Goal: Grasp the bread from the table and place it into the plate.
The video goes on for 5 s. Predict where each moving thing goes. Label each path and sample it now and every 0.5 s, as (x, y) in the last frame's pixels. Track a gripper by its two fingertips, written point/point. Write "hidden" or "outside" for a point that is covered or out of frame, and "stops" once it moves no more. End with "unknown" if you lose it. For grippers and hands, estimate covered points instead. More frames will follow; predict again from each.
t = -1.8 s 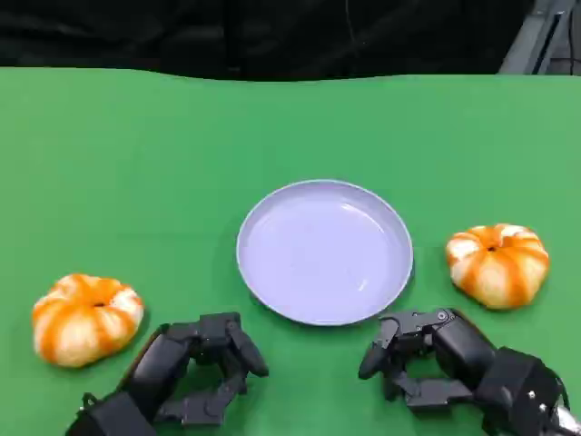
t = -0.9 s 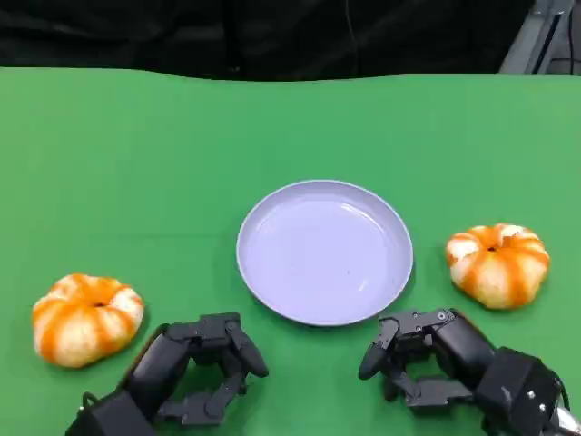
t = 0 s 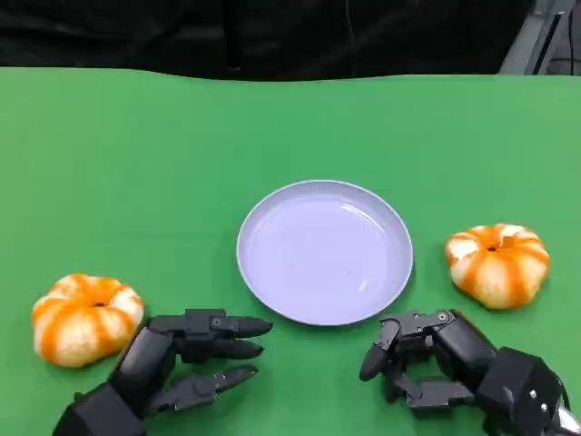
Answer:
left gripper: (257, 369)/(272, 325) (255, 364)/(271, 321) (247, 348)/(260, 292) (237, 336)/(246, 270) (211, 337)/(215, 264) (186, 338)/(185, 258) (162, 342)/(157, 256) (140, 351)/(136, 261) (118, 360)/(114, 265) (110, 354)/(110, 265) (107, 351)/(113, 266)

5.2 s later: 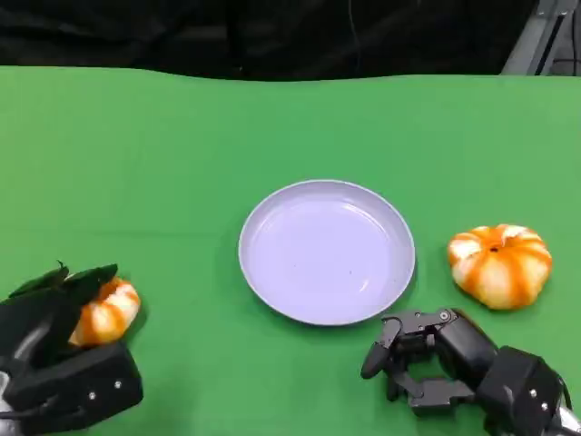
round orange-striped bread: (85, 313) (83, 312) (85, 316) (95, 307) (115, 292) (142, 274) (174, 255) (214, 233) (249, 222) (281, 221) (306, 222)
left gripper: (108, 351)/(117, 267) (108, 348)/(117, 279) (108, 346)/(116, 292) (125, 344)/(123, 291) (146, 334)/(143, 279) (172, 320)/(171, 266) (202, 303)/(204, 249) (237, 281)/(243, 227) (269, 270)/(278, 217) (300, 267)/(309, 214) (322, 264)/(334, 215)
right gripper: (389, 369)/(363, 377) (389, 369)/(363, 377) (389, 369)/(363, 377) (389, 369)/(362, 377) (389, 369)/(362, 377) (388, 369)/(362, 377) (386, 369)/(361, 377) (384, 369)/(358, 377) (381, 369)/(356, 377) (378, 369)/(352, 376) (376, 369)/(350, 376)

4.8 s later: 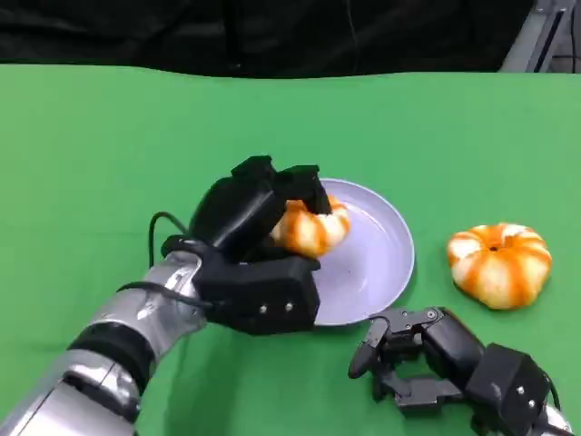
round orange-striped bread: (300, 220) (315, 224) (318, 237) (317, 248) (318, 255) (320, 266) (323, 281) stops
left gripper: (319, 264)/(328, 213) (328, 263)/(344, 218) (331, 265)/(351, 230) (333, 264)/(351, 224) (338, 262)/(351, 203) (339, 249)/(351, 179) (338, 229)/(350, 153) (304, 218)/(310, 129) (258, 216)/(253, 125) (223, 222)/(212, 128) (218, 270)/(215, 178)

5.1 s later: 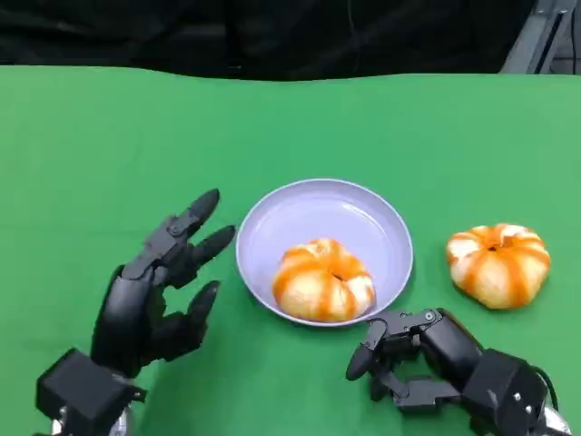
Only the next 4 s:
left gripper: (218, 282)/(218, 190) (212, 302)/(213, 211) (218, 333)/(225, 249) (225, 364)/(238, 288) (230, 376)/(249, 318) (233, 377)/(261, 343) (223, 376)/(251, 385) (224, 376)/(252, 385) (234, 383)/(261, 392)

